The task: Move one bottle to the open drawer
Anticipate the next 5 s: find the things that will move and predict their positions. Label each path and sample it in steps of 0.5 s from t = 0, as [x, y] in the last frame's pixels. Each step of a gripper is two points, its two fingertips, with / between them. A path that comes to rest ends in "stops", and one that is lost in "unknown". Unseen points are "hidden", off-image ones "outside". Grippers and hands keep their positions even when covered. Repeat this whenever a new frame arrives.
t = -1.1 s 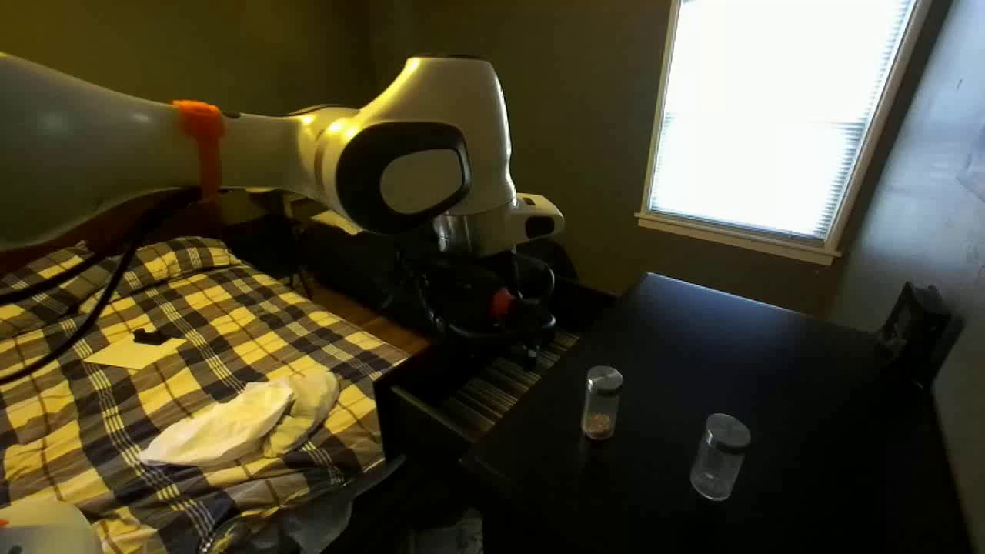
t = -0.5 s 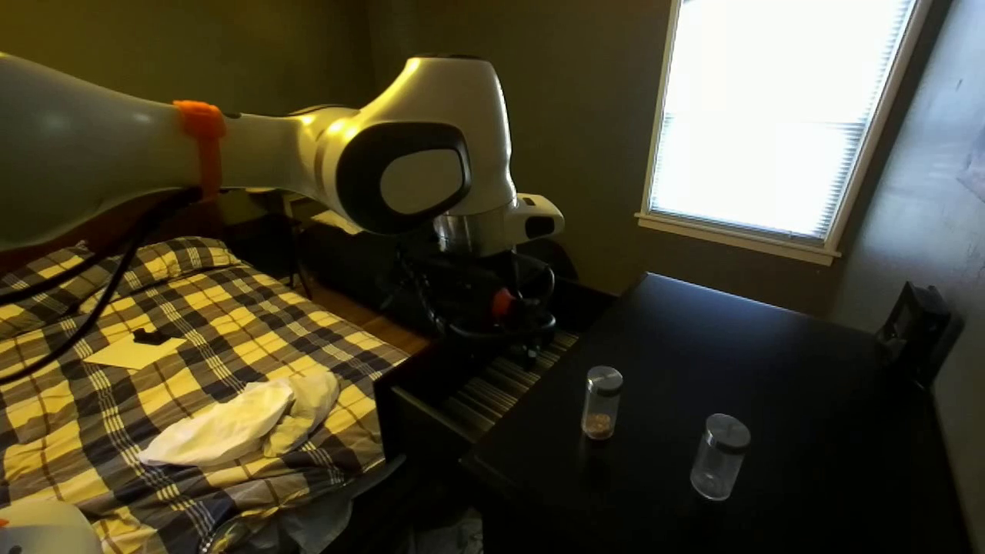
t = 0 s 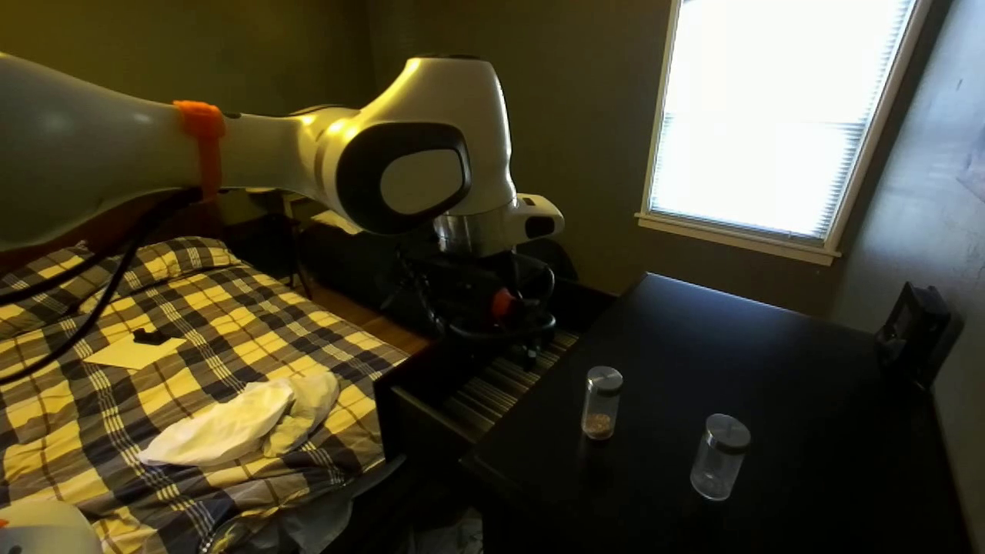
clear jar with brown contents: [602, 403] [602, 403] [602, 403] [602, 403] [602, 403] [602, 403] [602, 403] [603, 400] [591, 333] [561, 290] [545, 278]
gripper: [531, 367]/[475, 349] [531, 367]/[475, 348] [545, 374]/[503, 344] [567, 389]/[542, 349] [583, 398]/[580, 357] [593, 398]/[601, 363] [596, 404]/[607, 373] [601, 400]/[609, 378] [595, 334]/[593, 313] [561, 277]/[550, 261] [554, 275]/[541, 260]

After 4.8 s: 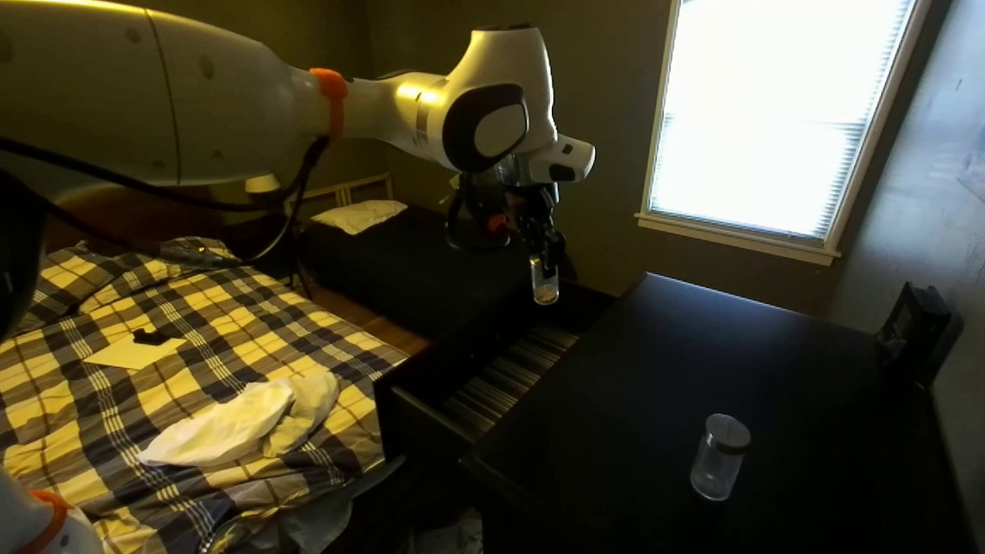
clear jar with brown contents: [545, 279] [546, 277] [535, 269] [535, 280] [536, 300] [536, 316] [536, 319] [538, 326] [541, 333] stops
gripper: [552, 276]/[539, 261] [554, 275]/[541, 260] [542, 262]/[526, 252] [546, 274]/[529, 268] [545, 295]/[529, 289] [545, 310]/[529, 304] [545, 313]/[529, 307] [549, 321]/[532, 315] [553, 331]/[536, 326] [559, 332]/[535, 325] [554, 332]/[523, 320]

